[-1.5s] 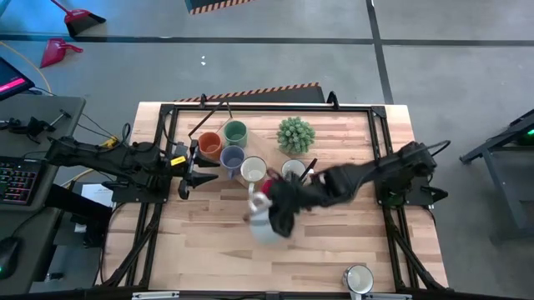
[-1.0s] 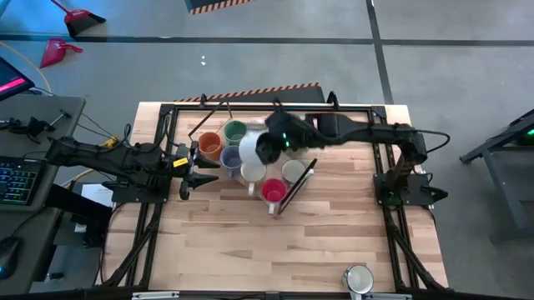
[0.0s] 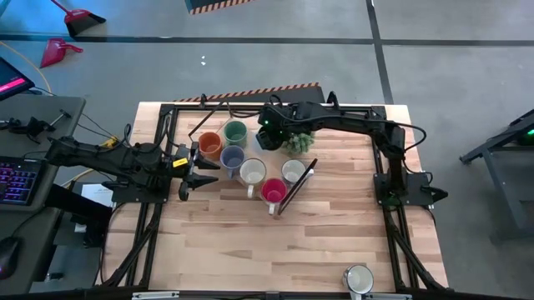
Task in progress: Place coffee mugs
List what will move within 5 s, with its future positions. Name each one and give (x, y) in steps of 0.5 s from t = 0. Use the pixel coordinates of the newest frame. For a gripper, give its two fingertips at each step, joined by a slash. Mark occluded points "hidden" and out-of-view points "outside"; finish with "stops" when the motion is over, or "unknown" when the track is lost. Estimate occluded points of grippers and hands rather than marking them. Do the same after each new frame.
white mug with green interior: (265, 140) (267, 144) (268, 149) (270, 153) (271, 156) stops
robot's right gripper: (275, 135)/(275, 135) (280, 138)/(280, 138) (278, 142)/(278, 142) (279, 146)/(279, 146) (279, 149)/(279, 149) stops

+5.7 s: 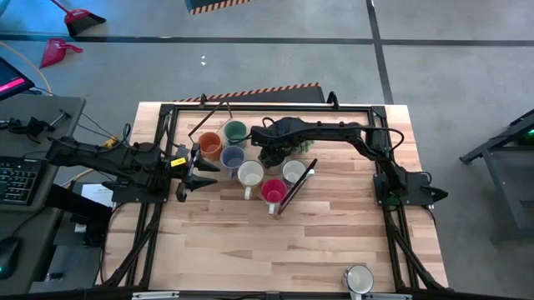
robot's left gripper: (220, 171)/(218, 181) (220, 171)/(218, 181) (220, 171)/(218, 181) (220, 171)/(218, 181) (220, 171)/(218, 181) (220, 171)/(218, 181) (221, 169)/(218, 178) (220, 165)/(217, 175) (226, 167)/(223, 176) (247, 182)/(243, 192) (290, 194)/(287, 208)
robot's right gripper: (279, 155)/(281, 153) (277, 156)/(283, 151) (275, 149)/(281, 144) (279, 146)/(285, 141) (282, 164)/(287, 156) (317, 178)/(323, 170) (334, 184)/(338, 177) (336, 202)/(337, 195) (337, 220)/(335, 213) (344, 221)/(340, 215) (349, 218)/(346, 211)

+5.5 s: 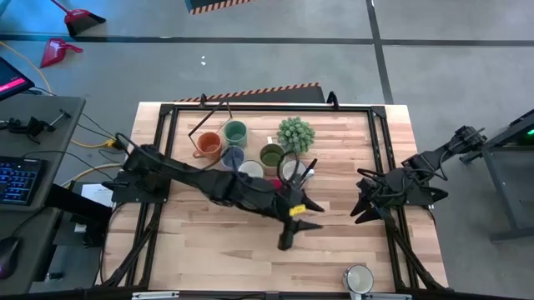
robot's left gripper: (324, 212)/(322, 226) (344, 237)/(344, 252) (350, 253)/(349, 268) (323, 218)/(322, 228) (243, 188)/(242, 194) (201, 183)/(200, 187) (203, 197)/(201, 200) (214, 201)/(213, 202) (217, 191)/(217, 193) stops
robot's right gripper: (355, 223)/(352, 217) (358, 222)/(355, 216) (362, 224)/(359, 218) (361, 225)/(358, 219) (346, 212)/(344, 206) (332, 190)/(332, 185) (328, 183)/(329, 178) (328, 183)/(329, 178) (336, 197)/(334, 190) (363, 231)/(360, 224) (366, 256)/(364, 250)

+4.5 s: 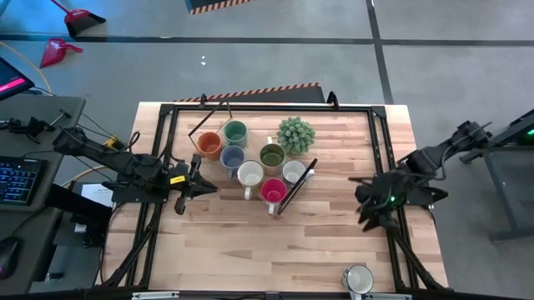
blue and white patterned mug: (358, 280) (358, 280) (358, 280) (357, 280) (347, 276) (326, 258) (304, 232) (281, 177) (268, 137) (264, 123) (261, 125)
robot's right gripper: (363, 231)/(360, 224) (366, 256)/(364, 250) (355, 270)/(354, 264) (356, 268)/(355, 262) (345, 266)/(344, 260) (322, 241)/(322, 240) (306, 220)/(306, 220) (287, 164)/(287, 164) (275, 125)/(276, 125) (269, 114)/(269, 113) (265, 119)/(266, 119)

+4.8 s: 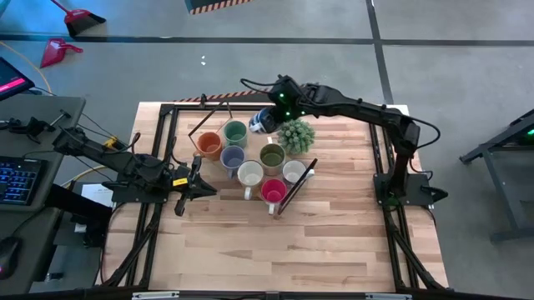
blue and white patterned mug: (262, 122) (259, 129) (259, 131) (259, 130) (251, 140) (242, 180) (236, 211) (236, 226) (239, 232) (238, 228) (238, 227)
yellow mug with white interior: (250, 175) (250, 175) (250, 175) (250, 175) (250, 175) hidden hidden (251, 178) (249, 187) (219, 203) (189, 205)
robot's left gripper: (217, 193)/(217, 194) (217, 193)/(217, 194) (217, 193)/(217, 194) (217, 193)/(217, 195) (217, 194)/(216, 195) (215, 191)/(215, 192) (208, 184)/(208, 185) (199, 171)/(198, 172) stops
robot's right gripper: (267, 116)/(267, 116) (262, 123)/(262, 123) (261, 127)/(261, 127) (261, 127)/(261, 127) (255, 121)/(256, 121) (249, 174)/(249, 174) (232, 198)/(232, 197) (235, 213)/(235, 212) (240, 220)/(240, 220) (235, 215)/(235, 215) (235, 211)/(235, 211)

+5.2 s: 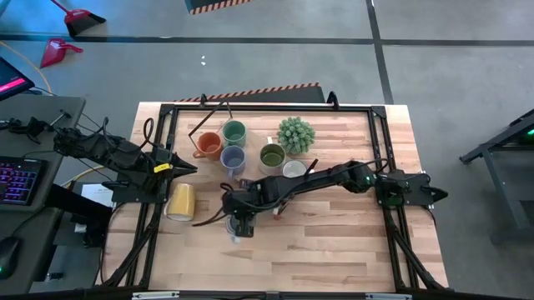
blue and white patterned mug: (238, 227) (246, 233) (253, 242) (256, 246) (258, 249) (255, 248) stops
robot's left gripper: (198, 169)/(198, 171) (198, 169)/(198, 171) (198, 169)/(198, 171) (199, 170)/(198, 171) (199, 170)/(199, 172) (199, 170)/(199, 172) (199, 170)/(199, 172) (199, 177)/(198, 178) (178, 201)/(178, 202) (170, 211)/(170, 214) (172, 219)/(174, 223)
robot's right gripper: (235, 212)/(236, 212) (241, 221)/(241, 221) (248, 229)/(248, 229) (252, 236)/(252, 236) (252, 238)/(251, 236) (249, 239)/(249, 235) (248, 237)/(247, 230) (287, 238)/(285, 226) (306, 184)/(312, 174) (307, 173)/(312, 164) (306, 180)/(311, 170)

